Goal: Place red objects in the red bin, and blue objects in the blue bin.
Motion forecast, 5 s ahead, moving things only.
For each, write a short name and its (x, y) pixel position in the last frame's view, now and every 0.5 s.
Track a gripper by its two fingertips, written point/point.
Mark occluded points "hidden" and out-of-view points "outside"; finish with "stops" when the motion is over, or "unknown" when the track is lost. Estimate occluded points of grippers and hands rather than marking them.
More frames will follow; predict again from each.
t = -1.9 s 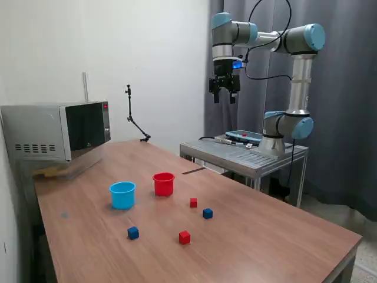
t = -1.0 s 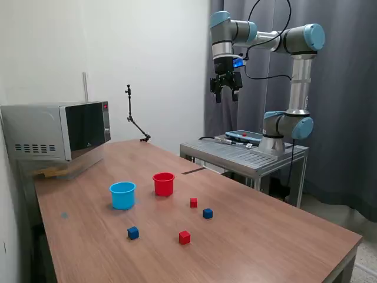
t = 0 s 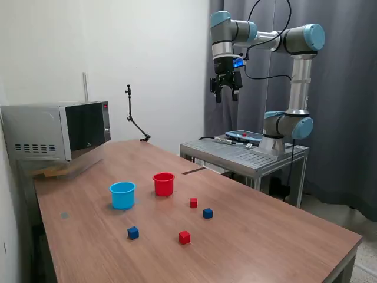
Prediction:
gripper: (220, 102)/(235, 101) (218, 107)/(233, 105) (217, 110)/(231, 109) (217, 110)/(231, 110) (217, 110)/(231, 109) (217, 110)/(231, 109) (214, 117)/(227, 117) (213, 141)/(225, 144) (209, 158)/(218, 164) (199, 170)/(204, 180) (200, 180)/(203, 191)

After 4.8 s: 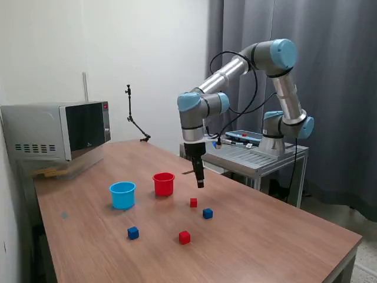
gripper: (199, 176)/(201, 187) (200, 183)/(202, 194) (194, 187)/(198, 198) (197, 191)/(201, 201) (200, 193)/(205, 204) (197, 192)/(201, 203) (196, 194)/(200, 204) (196, 194)/(200, 205) (196, 196)/(200, 207) stops

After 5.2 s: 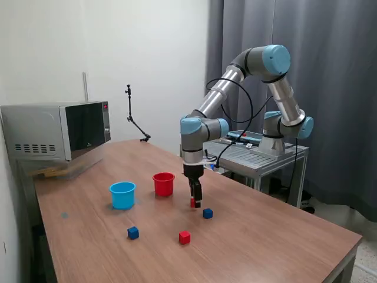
small red cube: (193, 203) (193, 203) (192, 199) (185, 187) (174, 168) (166, 159) (166, 165) (166, 169) stops
gripper: (194, 196)/(198, 207) (196, 204)/(196, 204) (196, 204)/(196, 204) (187, 184)/(187, 184) (175, 167)/(175, 167) (168, 162)/(168, 162) (168, 167)/(168, 167) (169, 173)/(169, 173) (168, 173)/(168, 173) stops

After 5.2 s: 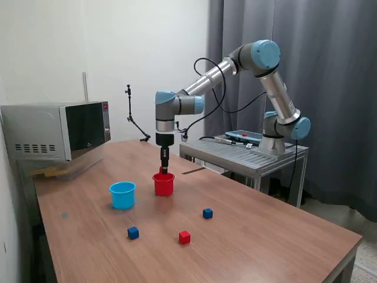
gripper: (165, 172)/(165, 172) (165, 173)/(165, 173) (165, 166)/(166, 174) (169, 167)/(172, 175) (179, 178)/(189, 187) (179, 190)/(192, 200) (186, 203)/(201, 213) (184, 208)/(194, 222) (192, 221)/(207, 237) (193, 223)/(208, 238) (187, 222)/(203, 237)

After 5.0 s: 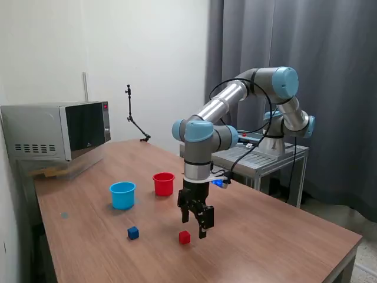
larger red cube: (184, 238) (184, 238) (184, 238) (184, 238) (184, 238) (184, 238) (185, 238) (178, 228) (165, 186) (164, 170) (167, 165)
gripper: (187, 222)/(203, 237) (183, 227)/(200, 241) (181, 228)/(198, 242) (179, 230)/(196, 244) (177, 229)/(194, 243) (181, 236)/(187, 241) (183, 239)/(183, 239) (176, 227)/(176, 227) (161, 181)/(161, 181) (163, 171)/(163, 171) (163, 162)/(163, 162)

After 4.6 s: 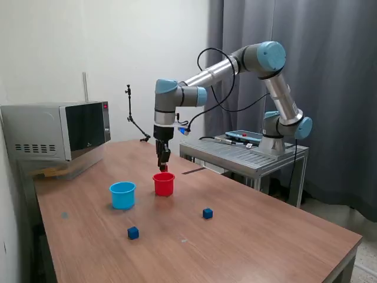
larger red cube: (164, 168) (168, 164) (171, 163) (169, 165) (166, 166) (166, 173) (166, 179) hidden hidden hidden hidden
gripper: (161, 168)/(161, 168) (165, 161)/(165, 161) (170, 164)/(170, 164) (167, 166)/(167, 166) (164, 167)/(164, 167) (165, 168)/(165, 168) (164, 162)/(167, 170) (172, 167)/(178, 175) (213, 188)/(227, 198) (223, 194)/(238, 204) (212, 198)/(227, 208)

